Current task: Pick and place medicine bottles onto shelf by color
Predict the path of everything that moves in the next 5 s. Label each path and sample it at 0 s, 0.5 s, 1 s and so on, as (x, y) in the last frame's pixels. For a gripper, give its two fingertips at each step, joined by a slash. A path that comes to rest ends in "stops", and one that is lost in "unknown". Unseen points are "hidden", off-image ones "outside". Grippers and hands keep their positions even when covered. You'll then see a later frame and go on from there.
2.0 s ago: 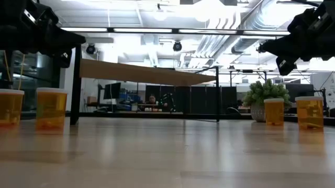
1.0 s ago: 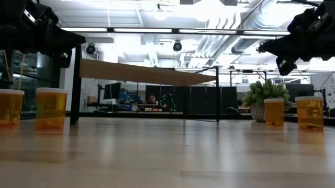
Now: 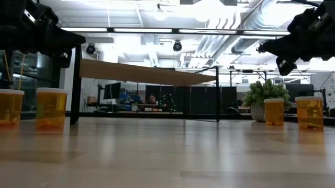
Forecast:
amber pill bottle with white cap: (274, 112) (274, 112) (274, 112) (274, 112) (274, 112) (274, 112) (274, 112) (274, 112) (273, 109) (250, 64) (225, 35)
robot's left gripper: (87, 41)/(87, 41) (87, 42)/(87, 41) (87, 42)/(87, 41) (87, 42)/(87, 41) (87, 42)/(87, 41) (87, 41)/(87, 41) (87, 33)/(87, 33) (87, 28)/(87, 27) stops
robot's right gripper: (262, 49)/(262, 49) (262, 49)/(262, 49) (262, 49)/(262, 49) (258, 41)/(258, 41) outside (255, 58)/(270, 69) (261, 94)/(287, 96) (258, 108)/(284, 107) (265, 110)/(282, 109) (266, 90)/(278, 91) (210, 20)/(219, 27)

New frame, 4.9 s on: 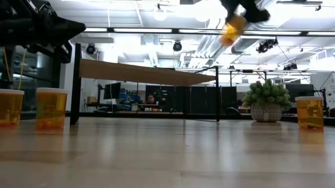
amber pill bottle with white cap: (233, 31) (204, 46) (203, 61) (202, 61) (202, 63) stops
robot's left gripper: (87, 27)/(87, 27) (87, 27)/(87, 27) (87, 27)/(87, 27) (87, 27)/(87, 27) (87, 27)/(87, 27) (87, 25)/(87, 25) (87, 24)/(86, 23) (89, 6)/(89, 6) outside outside outside
robot's right gripper: (225, 26)/(235, 34) (198, 45)/(207, 47) (197, 59)/(207, 60) (196, 59)/(206, 61) (195, 59)/(207, 61) (188, 40)/(198, 44) (215, 23)/(223, 33) (220, 1)/(220, 21) outside/(221, 11) outside/(222, 12) (281, 61)/(295, 64)

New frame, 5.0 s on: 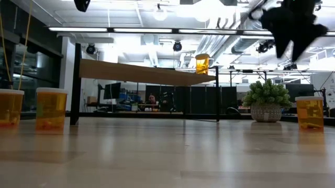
amber pill bottle with white cap: (202, 64) (202, 64) (202, 64) (202, 64) (202, 64) (202, 64) (202, 64) (201, 65) (197, 65) stops
amber pill bottle with white cap: (310, 113) (310, 113) (310, 113) (310, 113) (308, 103) (259, 54) (222, 36) (215, 53) (209, 58) (209, 61) (209, 62)
robot's right gripper: (281, 61)/(295, 64) (288, 90)/(307, 92) (296, 99)/(317, 100) (300, 107)/(321, 106) (306, 106)/(321, 106) (239, 20)/(247, 30) (214, 40)/(222, 43) (211, 52)/(218, 53) (206, 54)/(213, 56) (206, 58)/(214, 59) (206, 59)/(214, 60)

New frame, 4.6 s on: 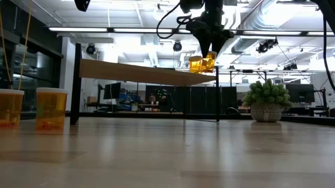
robot's right gripper: (206, 58)/(214, 59) (206, 59)/(214, 60) (203, 60)/(212, 62) (202, 60)/(211, 62) (203, 61)/(211, 62) (204, 61)/(212, 62) (203, 61)/(211, 62) (202, 61)/(212, 62) (198, 55)/(208, 58) (207, 21)/(215, 26) outside/(219, 12)

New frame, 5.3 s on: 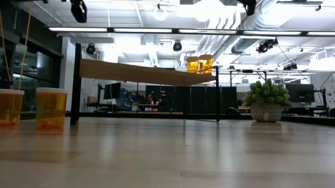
amber pill bottle with white cap: (193, 66) (193, 66) (193, 66) (192, 66) (188, 67) stops
amber pill bottle with white cap: (206, 65) (206, 65) (206, 65) (204, 65) (200, 66) (198, 67) stops
robot's right gripper: outside (213, 29)/(216, 35) (211, 65)/(211, 66) (204, 70)/(204, 70) (202, 70)/(202, 70) (201, 69)/(201, 69) (194, 60)/(194, 60) (173, 55)/(173, 55) (177, 67)/(177, 67) (180, 66)/(180, 66) (182, 66)/(182, 66)

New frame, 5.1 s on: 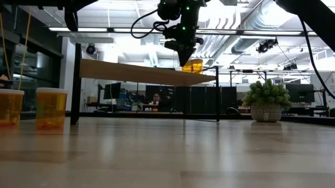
robot's right gripper: (182, 66)/(182, 66) (176, 37)/(176, 37) outside outside (275, 13)/(274, 29) outside outside outside outside outside (249, 4)/(255, 19)

